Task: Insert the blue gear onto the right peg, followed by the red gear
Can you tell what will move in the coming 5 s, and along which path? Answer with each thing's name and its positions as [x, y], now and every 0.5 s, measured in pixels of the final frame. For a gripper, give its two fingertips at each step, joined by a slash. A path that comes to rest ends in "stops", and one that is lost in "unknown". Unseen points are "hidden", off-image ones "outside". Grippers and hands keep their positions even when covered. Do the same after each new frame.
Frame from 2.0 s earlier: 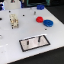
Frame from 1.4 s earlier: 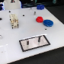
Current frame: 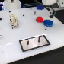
blue gear: [48, 23] [48, 23] [48, 23] [48, 23] [48, 23] [48, 23] [48, 23] [49, 23] [50, 23] [50, 21] [50, 20]
gripper: [52, 18]/outside [48, 25]/[62, 24] [44, 28]/[59, 27] [43, 27]/[58, 26] [43, 27]/[57, 26] [42, 27]/[56, 26] [42, 29]/[56, 27] [42, 29]/[56, 28] [45, 29]/[54, 28] [46, 28]/[55, 27] [47, 24]/[57, 23]

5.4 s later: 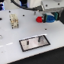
blue gear: [50, 19] [47, 22] [45, 29] [44, 34] [44, 37] [44, 35] [43, 35] [42, 36] [42, 36] [43, 35] [42, 35]
gripper: [43, 22]/[55, 21] [37, 23]/[51, 22] [33, 32]/[48, 30] [34, 42]/[49, 41] [33, 45]/[48, 43] [33, 41]/[48, 39] [33, 41]/[47, 40] [31, 43]/[46, 41] [31, 43]/[46, 41] [32, 40]/[47, 39] [31, 42]/[46, 40]

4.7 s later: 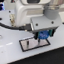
blue gear: [43, 34] [42, 36] [42, 37] [41, 37] [41, 36] [41, 36] [41, 36] [41, 35] [40, 36] [41, 36] [41, 37]
gripper: [32, 40]/[47, 38] [31, 43]/[45, 41] [30, 44]/[45, 42] [29, 43]/[44, 41] [30, 42]/[45, 41] [30, 43]/[44, 42] [30, 44]/[44, 42] [30, 41]/[45, 40] [28, 43]/[43, 41] [30, 42]/[44, 41] [30, 43]/[44, 41]

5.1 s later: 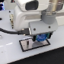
blue gear: [41, 37] [41, 38] [40, 40] [40, 41] [39, 41] stops
gripper: [30, 43]/[44, 41] [29, 46]/[43, 44] [29, 48]/[43, 46] [29, 48]/[43, 46] [26, 46]/[48, 44] [26, 35]/[48, 32] [24, 25]/[44, 23] [26, 19]/[42, 18] [31, 17]/[46, 16] [33, 20]/[47, 19] [32, 25]/[46, 23]

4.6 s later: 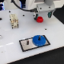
red gear: [40, 20] [40, 20] [40, 20] [42, 20] [44, 17] [44, 15] [44, 13] [47, 17] [50, 22] [49, 29] [46, 35]
gripper: [33, 21]/[47, 20] [32, 25]/[46, 23] [32, 25]/[46, 23] [35, 24]/[43, 24] [38, 21]/[45, 21] [39, 16]/[47, 16] [37, 15]/[46, 15] [40, 18]/[49, 17] [42, 24]/[53, 23] [41, 33]/[52, 32] [37, 40]/[48, 39]

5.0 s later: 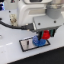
red gear: [46, 35] [45, 36] [44, 36] [44, 36] [44, 36] [44, 35] [43, 35] [42, 36] [42, 35] [42, 35] [42, 37]
gripper: [37, 40]/[48, 39] [35, 42]/[46, 41] [34, 42]/[45, 41] [34, 42]/[45, 40] [34, 41]/[45, 40] [35, 39]/[45, 38] [34, 39]/[45, 38] [33, 41]/[43, 40] [33, 40]/[44, 39] [33, 40]/[44, 39] [32, 42]/[43, 41]

